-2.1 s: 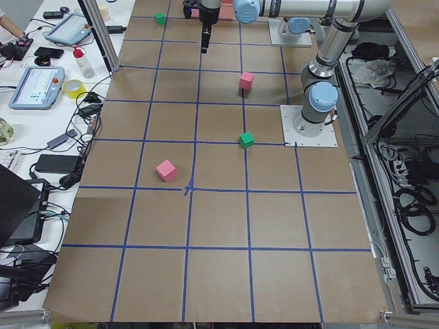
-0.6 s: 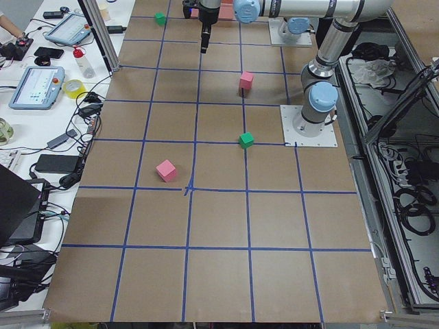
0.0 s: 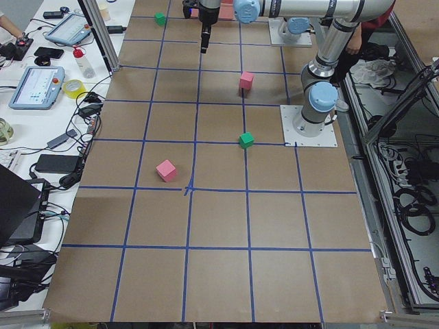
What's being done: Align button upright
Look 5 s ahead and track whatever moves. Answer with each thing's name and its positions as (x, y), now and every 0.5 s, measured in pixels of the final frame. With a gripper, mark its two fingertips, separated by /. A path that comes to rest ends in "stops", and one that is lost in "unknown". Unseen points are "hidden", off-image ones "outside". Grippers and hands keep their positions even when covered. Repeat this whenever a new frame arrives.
robot's right gripper: outside outside outside outside outside (214, 5)/outside (215, 8)/(217, 1) (216, 10)/(218, 3) (217, 11)/(219, 5) (217, 7)/(218, 4) outside

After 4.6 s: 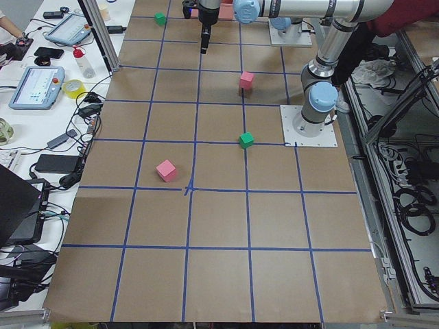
yellow-capped push button: hidden hidden hidden hidden hidden (180, 62) (182, 66) (184, 71) stops
robot's left gripper: (203, 54)/(205, 40) (203, 54)/(205, 40) (203, 54)/(205, 40) (203, 53)/(205, 40) (203, 54)/(205, 40) (203, 54)/(205, 40) (203, 54)/(205, 41) (203, 54)/(204, 40) (202, 53)/(204, 40) (199, 55)/(201, 41) (192, 59)/(193, 46)
robot's right gripper: (216, 4)/(217, 2) outside outside (189, 21)/(189, 17) (184, 51)/(184, 47) (183, 66)/(183, 63) (186, 71)/(186, 68) (189, 73)/(189, 67) (188, 56)/(189, 47) (195, 22)/(196, 11) (203, 2)/outside

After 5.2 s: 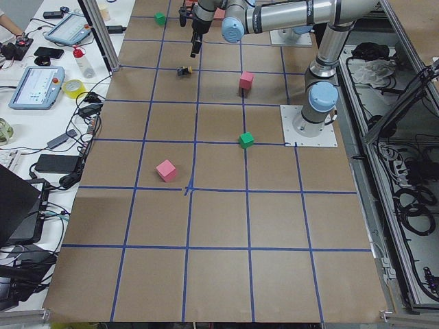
yellow-capped push button: (185, 71) (185, 71) (185, 71) (185, 71) (185, 71) (185, 71) (183, 69) (180, 63) (183, 59) hidden hidden
robot's left gripper: (193, 57)/(193, 44) (196, 61)/(196, 48) (192, 69)/(192, 56) (192, 76)/(193, 65) (191, 76)/(191, 65) (189, 76)/(189, 65) (188, 74)/(188, 68) (185, 67)/(185, 63) (187, 61)/(186, 55) (199, 52)/(194, 47) (200, 52)/(194, 49)

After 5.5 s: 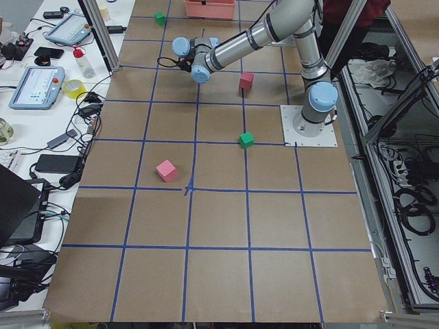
robot's left gripper: (202, 57)/(196, 54) (204, 59)/(198, 56) (203, 59)/(197, 55) (201, 58)/(190, 51) (197, 54)/(186, 43) (203, 46)/(200, 31) (205, 48)/(208, 35) stops

